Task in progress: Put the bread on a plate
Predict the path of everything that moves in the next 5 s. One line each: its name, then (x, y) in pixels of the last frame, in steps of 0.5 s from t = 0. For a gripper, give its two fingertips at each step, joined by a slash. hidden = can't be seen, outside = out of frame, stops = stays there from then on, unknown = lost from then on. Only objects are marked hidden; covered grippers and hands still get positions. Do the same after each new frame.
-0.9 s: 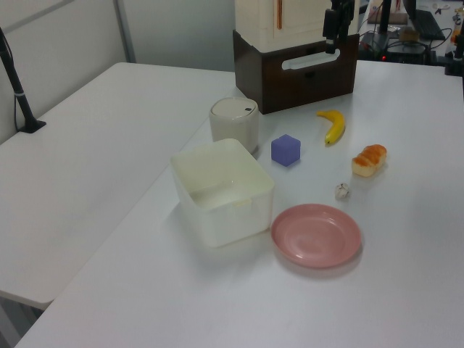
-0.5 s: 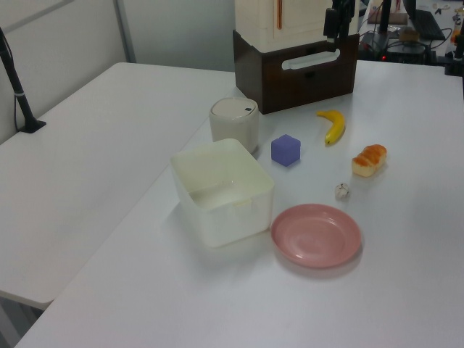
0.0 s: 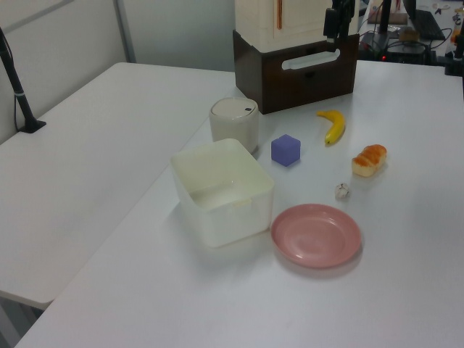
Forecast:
bread loaf: (369, 160) (369, 160) (369, 160) (369, 160) (369, 160) (369, 160) (369, 160) (369, 160) (369, 160) (368, 159) (355, 145)
gripper: (343, 39)/(331, 52) (338, 57)/(329, 73) (339, 74)/(333, 91) (340, 72)/(334, 89) (345, 74)/(342, 93) (352, 91)/(357, 114) (347, 123)/(363, 147) (350, 143)/(370, 164) (355, 147)/(375, 166) (364, 156)/(368, 160) (353, 147)/(355, 149)

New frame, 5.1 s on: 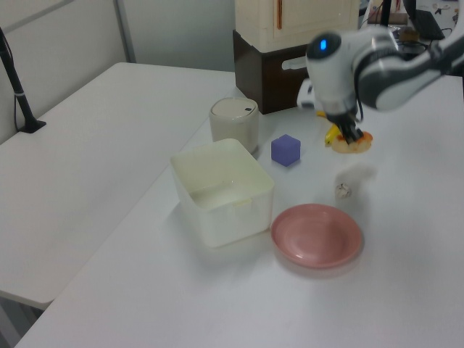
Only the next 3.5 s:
bread loaf: (352, 142) (344, 143) (329, 189) (316, 222) (309, 233) stops
gripper: (349, 138)/(350, 140) (340, 130)/(341, 132) (326, 176)/(325, 178) (312, 216)/(310, 224) (311, 190)/(303, 220) (333, 156)/(343, 186) (337, 78)/(337, 99) (339, 40)/(326, 55)

